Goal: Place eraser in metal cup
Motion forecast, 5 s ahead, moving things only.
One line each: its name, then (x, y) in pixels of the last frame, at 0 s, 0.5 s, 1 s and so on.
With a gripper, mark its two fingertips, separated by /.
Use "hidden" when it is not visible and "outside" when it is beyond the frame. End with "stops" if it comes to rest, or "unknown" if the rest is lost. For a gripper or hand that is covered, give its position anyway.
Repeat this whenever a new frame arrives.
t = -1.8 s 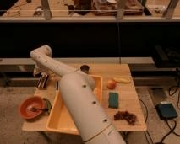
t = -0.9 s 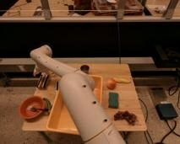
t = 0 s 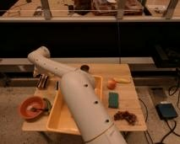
black and white striped eraser: (43, 81) (43, 81) (43, 81) (43, 81) (43, 81) (43, 82) (42, 84) (40, 86) (40, 88) (41, 90) (41, 90)
robot's right gripper: (50, 76)/(35, 75) (49, 79)/(34, 78) (48, 80)/(33, 78) (47, 80)/(32, 79) (47, 82)/(32, 81) (43, 83)/(39, 82) (41, 82)/(40, 82) (37, 85)/(36, 85) (36, 87)/(35, 87) (36, 89)/(35, 89) (37, 91)/(36, 91)

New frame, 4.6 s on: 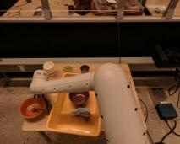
black and white striped eraser: (41, 90) (41, 90) (41, 90) (41, 91) (43, 92) (46, 92) (52, 92) (56, 91) (57, 90) (61, 89) (63, 89)
yellow plastic bin: (77, 104) (77, 104) (77, 104) (77, 104) (77, 104) (77, 104) (82, 104) (86, 105) stops
dark purple bowl: (79, 96) (79, 96) (79, 96) (79, 96) (79, 96) (79, 96) (82, 96) (86, 96) stops
grey cloth: (81, 114) (81, 114) (81, 114) (81, 114) (81, 114) (81, 114) (86, 114) (89, 114) stops
robot's right gripper: (37, 90)/(36, 90) (37, 91)/(36, 91) (36, 86)/(35, 87) (39, 88)/(37, 89) (39, 91)/(38, 92) (45, 93)/(44, 93) (50, 93)/(49, 93) (55, 92)/(54, 92) (55, 89)/(54, 90) (59, 88)/(58, 88) (61, 89)/(60, 88)

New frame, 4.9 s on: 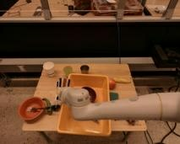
black and white striped eraser: (62, 89) (65, 88) (73, 86) (79, 84) (83, 80) (87, 77) (89, 78) (91, 78) (95, 74) (99, 69) (97, 60)
robot's right gripper: (61, 89)/(60, 89) (63, 88)/(62, 88) (71, 85)/(70, 85) (78, 84)/(77, 84) (81, 78)/(80, 77) (87, 76)/(86, 75) (88, 79)/(87, 79) (90, 77)/(89, 76) (94, 72)/(93, 72) (99, 67)/(99, 66) (95, 58)/(94, 57)

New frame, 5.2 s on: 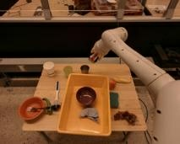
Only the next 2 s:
black and white striped eraser: (96, 55) (91, 50) (88, 55) (85, 59) (83, 62)
robot's right gripper: (95, 54)/(94, 54) (91, 51)/(90, 50) (89, 53)/(88, 52) (80, 59)/(79, 59) (81, 62)/(80, 61)

